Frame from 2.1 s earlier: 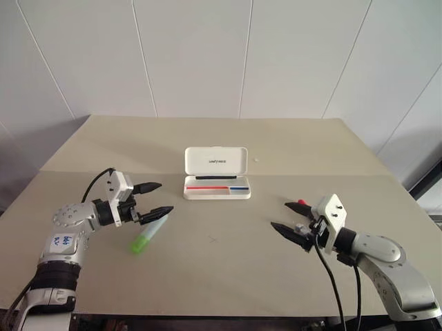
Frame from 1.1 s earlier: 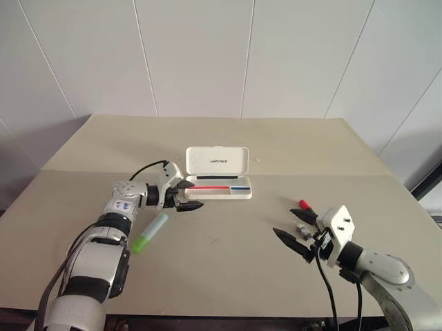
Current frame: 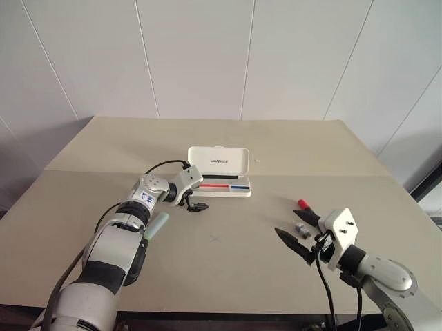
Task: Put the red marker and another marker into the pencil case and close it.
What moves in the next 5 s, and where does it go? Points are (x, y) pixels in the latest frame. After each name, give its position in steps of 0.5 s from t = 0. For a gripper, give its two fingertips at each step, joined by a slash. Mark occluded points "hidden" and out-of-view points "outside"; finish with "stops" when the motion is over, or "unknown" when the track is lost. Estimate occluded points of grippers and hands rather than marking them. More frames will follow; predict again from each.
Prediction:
white pencil case: (219, 172) (212, 169) (200, 164) (213, 167) (222, 187) (225, 203) (227, 219) stops
left gripper: (201, 186)/(209, 207) (198, 189)/(202, 197) (198, 189)/(201, 194) (203, 193)/(206, 199) (205, 214)/(207, 220) (205, 232)/(206, 238) (204, 250)/(205, 257) (210, 242)/(207, 267) (210, 234)/(208, 268) (204, 225)/(202, 260) (184, 213)/(180, 248)
right gripper: (292, 210)/(274, 228) (292, 208)/(274, 225) (292, 209)/(274, 226) (290, 210)/(273, 229) (300, 215)/(289, 239) (313, 220)/(307, 248) (325, 225)/(325, 257) (322, 223)/(322, 253) (322, 218)/(316, 242) (323, 211)/(309, 227) (327, 210)/(309, 219)

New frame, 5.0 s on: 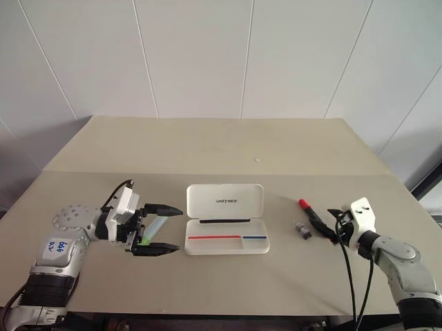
black marker with red cap: (316, 219) (314, 214) (300, 186) (248, 211) (225, 223) (228, 228) stops
pale blue and green highlighter: (150, 233) (150, 233) (150, 233) (150, 233) (150, 233) (150, 233) (150, 233) (150, 233) (150, 231) (154, 227) (166, 222)
left gripper: (184, 213)/(180, 248) (178, 210)/(175, 245) (176, 210)/(173, 245) (169, 209)/(168, 243) (170, 214)/(170, 248) (167, 212)/(171, 244) (154, 201)/(168, 226) (141, 214)/(161, 230) (144, 222)/(160, 237) (152, 223)/(160, 232) (165, 217)/(171, 228)
right gripper: (327, 210)/(309, 219) (316, 211)/(306, 216) (303, 184)/(295, 190) (253, 207)/(250, 216) (227, 215)/(225, 228) (227, 209)/(228, 236) (242, 207)/(240, 235) (253, 206)/(249, 233) (257, 207)/(253, 233) (260, 210)/(256, 237) (265, 209)/(260, 236)

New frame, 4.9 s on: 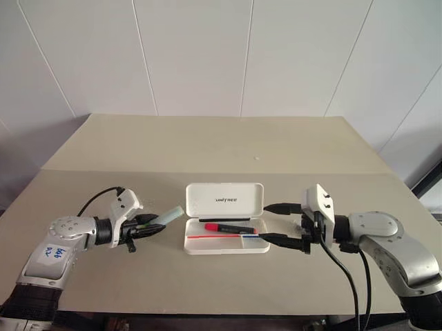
pale blue and green highlighter: (161, 221) (186, 227) (212, 232) (221, 236) (221, 241) (216, 241) stops
small gray eraser: (303, 231) (303, 231) (303, 231) (303, 231) (303, 231) (303, 231) (303, 231) (303, 231) (303, 230) (303, 229) (296, 212)
left gripper: (160, 216)/(166, 227) (185, 220)/(190, 233) (210, 224)/(214, 238) (220, 229)/(224, 243) (220, 234)/(224, 248) (216, 234)/(219, 249) (217, 228)/(219, 258) (218, 217)/(219, 252) (194, 210)/(192, 245) (171, 210)/(169, 244) (166, 209)/(164, 244)
right gripper: (263, 209)/(258, 235) (272, 211)/(266, 237) (282, 214)/(274, 239) (286, 215)/(277, 240) (286, 216)/(278, 241) (286, 215)/(278, 240) (286, 214)/(278, 239) (301, 218)/(287, 235) (312, 219)/(294, 227) (310, 224)/(296, 231) (300, 210)/(292, 215)

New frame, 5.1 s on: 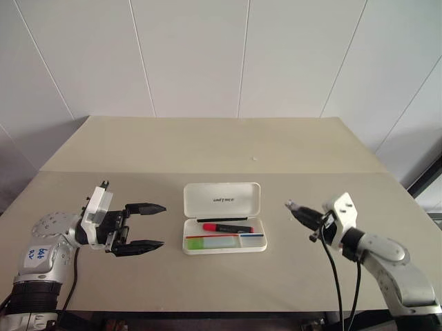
white pencil case: (226, 219) (226, 219) (226, 219) (226, 219) (226, 219) (226, 219) (226, 219) (226, 225) (227, 231) stops
small gray eraser: (294, 208) (274, 219) (260, 235) (258, 239) (257, 242) (257, 242) (257, 242) (257, 242) (257, 242) (257, 242) hidden
left gripper: (166, 209)/(164, 243) (164, 211)/(162, 245) (162, 211)/(161, 245) (165, 200)/(167, 231) (166, 182)/(172, 209) (181, 181)/(184, 197) (196, 181)/(195, 184) (207, 194)/(207, 197) (212, 209)/(211, 212) (210, 223)/(209, 225) (212, 227)/(211, 229)
right gripper: (298, 206)/(291, 210) (277, 215)/(272, 222) (262, 228)/(260, 238) (262, 214)/(259, 233) (267, 200)/(263, 226) (286, 201)/(283, 226) (306, 202)/(303, 226) (312, 196)/(310, 219) (314, 193)/(312, 216) (310, 198)/(310, 222) (307, 202)/(308, 228)

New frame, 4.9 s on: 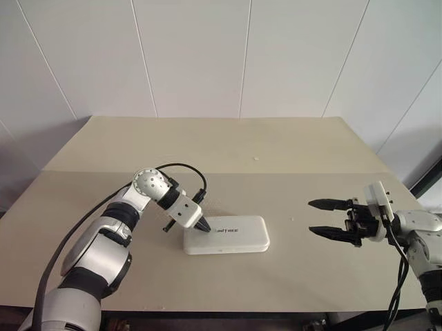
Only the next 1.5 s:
left gripper: (211, 229)/(209, 232) (218, 217)/(216, 220) (198, 206)/(197, 210) (170, 197)/(168, 228)

